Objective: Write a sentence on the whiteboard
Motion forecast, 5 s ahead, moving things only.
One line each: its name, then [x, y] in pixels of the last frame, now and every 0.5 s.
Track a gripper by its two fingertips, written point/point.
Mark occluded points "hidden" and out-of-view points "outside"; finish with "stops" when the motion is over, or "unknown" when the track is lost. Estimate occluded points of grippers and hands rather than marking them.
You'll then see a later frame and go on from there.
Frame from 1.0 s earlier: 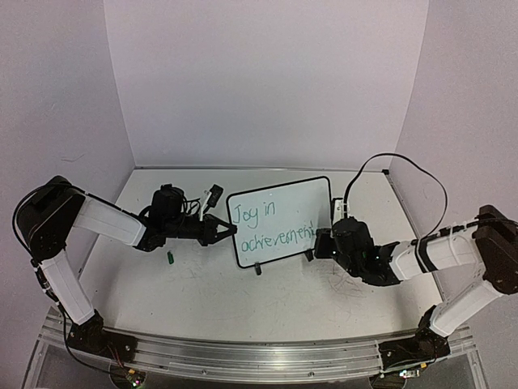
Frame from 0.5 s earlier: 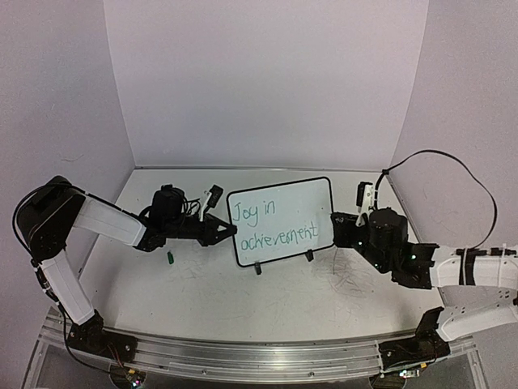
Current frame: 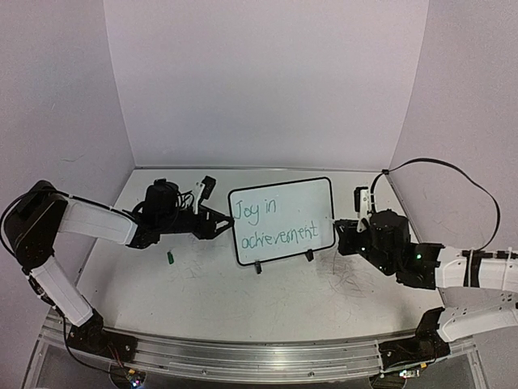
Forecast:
white marker pen: [346, 225] [340, 233] [338, 237] [339, 238] [338, 240] [344, 235] [354, 227] [350, 224] [347, 221] [333, 218] [309, 216]
green marker cap: [170, 258] [170, 258] [170, 258] [170, 258] [170, 258] [170, 258] [170, 258] [170, 258] [170, 256] [200, 234] [245, 233]
left gripper: [234, 224]/[233, 219] [234, 225]/[234, 221] [235, 226]/[234, 223] [233, 224]/[232, 220] [231, 220]/[230, 216] [212, 227]/[213, 223] [182, 241]/[186, 236] [168, 252]/[176, 251] [167, 257]/[174, 256] [199, 238]/[202, 235] [245, 237]/[245, 233]
right gripper: [334, 224]/[336, 220] [329, 232]/[331, 228] [328, 236]/[330, 232] [329, 237]/[330, 233] [327, 238]/[329, 234] [333, 234]/[335, 230] [344, 226]/[346, 222] [340, 224]/[342, 220] [338, 222]/[340, 218] [326, 219]/[327, 214] [305, 218]/[305, 213]

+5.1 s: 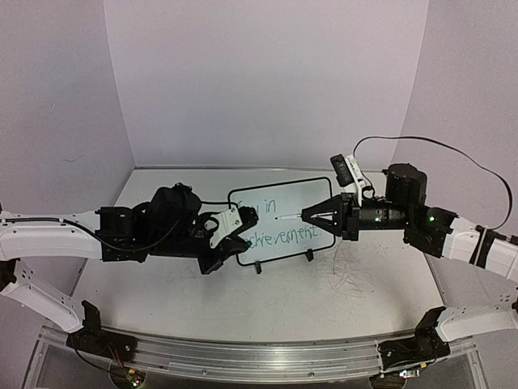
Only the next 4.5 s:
white marker pen: [306, 216] [289, 227] [284, 232] [279, 236] [270, 238] [255, 251] [280, 254] [317, 279] [314, 290] [313, 291]
green marker cap: [248, 243] [252, 240] [252, 241] [252, 241] [250, 241] hidden [274, 256] [298, 282] [295, 287] [294, 287]
left gripper: [248, 247]/[248, 243] [253, 244]/[252, 240] [253, 245]/[252, 241] [253, 245]/[253, 241] [252, 245]/[251, 241] [236, 259]/[235, 254] [244, 258]/[238, 243] [244, 221]/[225, 202] [230, 195]/[203, 182] [193, 125]/[157, 124]
right gripper: [302, 217]/[302, 212] [284, 229]/[284, 224] [280, 235]/[280, 230] [275, 238]/[275, 233] [265, 240]/[265, 236] [250, 254]/[249, 249] [275, 256]/[274, 251] [311, 281]/[311, 277] [328, 274]/[321, 265] [412, 181]/[398, 149]

